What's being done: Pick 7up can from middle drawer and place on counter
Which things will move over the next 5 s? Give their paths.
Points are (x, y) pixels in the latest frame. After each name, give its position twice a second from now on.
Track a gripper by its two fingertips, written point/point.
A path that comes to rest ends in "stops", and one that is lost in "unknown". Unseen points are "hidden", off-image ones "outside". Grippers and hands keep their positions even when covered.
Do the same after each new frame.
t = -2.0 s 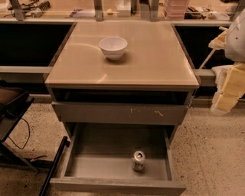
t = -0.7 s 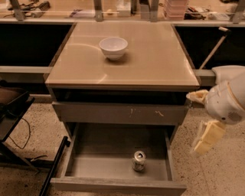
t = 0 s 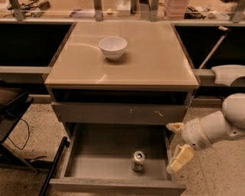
robot gripper with yellow fingers: (169, 171)/(167, 126) (168, 173)/(167, 129) (159, 172)/(162, 131) (150, 170)/(158, 133) (151, 169)/(162, 135) (152, 168)/(165, 136) (151, 168)/(166, 139) (147, 168)/(165, 140) (144, 170)/(159, 140) (138, 170)/(152, 137) (138, 171)/(151, 138)

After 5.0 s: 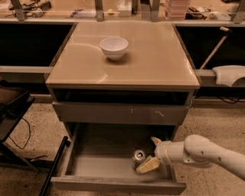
silver 7up can: (139, 160) (139, 160) (139, 160) (139, 160) (139, 160) (138, 160) (137, 156) (129, 145) (124, 123) (125, 116) (127, 107)
robot gripper with yellow fingers: (138, 171)/(151, 138) (137, 172)/(151, 143) (132, 176)/(144, 149) (131, 175)/(142, 150) (131, 171)/(139, 153) (131, 167)/(137, 153) (130, 163)/(136, 149) (121, 151)/(128, 135) (115, 131)/(123, 113) (115, 124)/(124, 106) (117, 114)/(127, 96)

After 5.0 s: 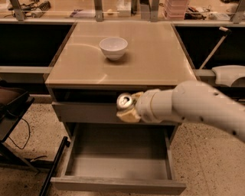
silver 7up can: (127, 107) (135, 47) (138, 20) (137, 16) (132, 23) (142, 11) (155, 23) (152, 45) (149, 54) stops
robot gripper with yellow fingers: (117, 114)/(127, 96) (122, 57)/(134, 35) (123, 29)/(136, 9) (122, 23)/(134, 6) (121, 29)/(131, 14) (130, 15)/(141, 4) (143, 25)/(153, 13) (141, 47)/(151, 35) (140, 55)/(149, 44) (140, 56)/(149, 43) (140, 57)/(150, 42)

